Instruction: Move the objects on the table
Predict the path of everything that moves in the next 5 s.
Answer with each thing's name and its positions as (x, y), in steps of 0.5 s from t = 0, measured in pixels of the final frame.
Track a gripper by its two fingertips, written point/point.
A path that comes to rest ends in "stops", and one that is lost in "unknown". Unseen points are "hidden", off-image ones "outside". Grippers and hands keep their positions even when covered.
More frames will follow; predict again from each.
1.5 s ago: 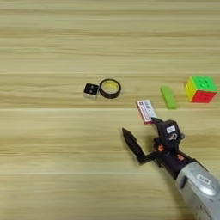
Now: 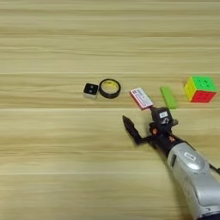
Rubik's cube: (201, 89) (201, 89) (201, 89) (201, 89) (201, 89) (201, 89) (201, 89) (200, 89) (199, 88) (183, 77) (140, 95)
red and white box: (141, 99) (140, 97) (139, 95) (137, 93) stops
black robot gripper: (123, 115)/(150, 106) (128, 108)/(156, 99) (132, 101)/(162, 91) (140, 94)/(170, 86) (157, 91)/(187, 86) (175, 88)/(204, 86) (186, 87)/(213, 87) (187, 89)/(212, 88) (187, 88)/(211, 88) (169, 79)/(197, 80) (129, 99)/(155, 95)

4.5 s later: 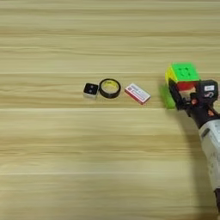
Rubik's cube: (183, 77) (140, 95) (98, 113) (82, 121) (76, 122) (77, 121) (79, 119) stops
black robot gripper: (169, 79)/(197, 80) (129, 99)/(155, 95) (89, 120)/(114, 109) (74, 130)/(97, 116) (68, 134)/(91, 116) (76, 124)/(101, 104) (109, 100)/(136, 87) (131, 91)/(160, 83) (130, 95)/(157, 87) (126, 97)/(152, 88) (124, 98)/(149, 90)

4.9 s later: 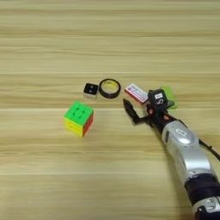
red and white box: (137, 93) (137, 93) (135, 94) (135, 96) (127, 106) (119, 117) (112, 125) stops
black robot gripper: (124, 98)/(149, 90) (125, 98)/(147, 91) (130, 98)/(144, 92) (131, 101)/(143, 96) (123, 112)/(136, 105) (116, 123)/(128, 115) (109, 132)/(121, 123) (114, 122)/(130, 113) (129, 99)/(156, 91) (157, 90)/(186, 91) (156, 97)/(183, 96)

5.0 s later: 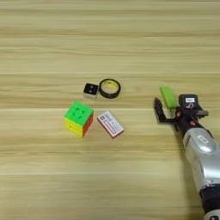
green rectangular block: (169, 98) (169, 98) (169, 98) (167, 98) (161, 101) (149, 105) (138, 112) (133, 117) (131, 118) (132, 118) hidden
black robot gripper: (156, 97)/(183, 96) (158, 96)/(181, 96) (162, 96)/(178, 95) (162, 97)/(173, 97) (156, 100)/(166, 99) (143, 105)/(154, 103) (132, 112)/(142, 109) (127, 117)/(137, 114) (123, 119)/(137, 114) (117, 113)/(139, 105) (93, 117)/(118, 99)

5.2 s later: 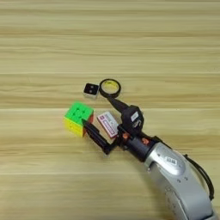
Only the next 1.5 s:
black robot gripper: (82, 119)/(108, 97) (74, 123)/(98, 100) (70, 124)/(91, 103) (72, 121)/(90, 104)

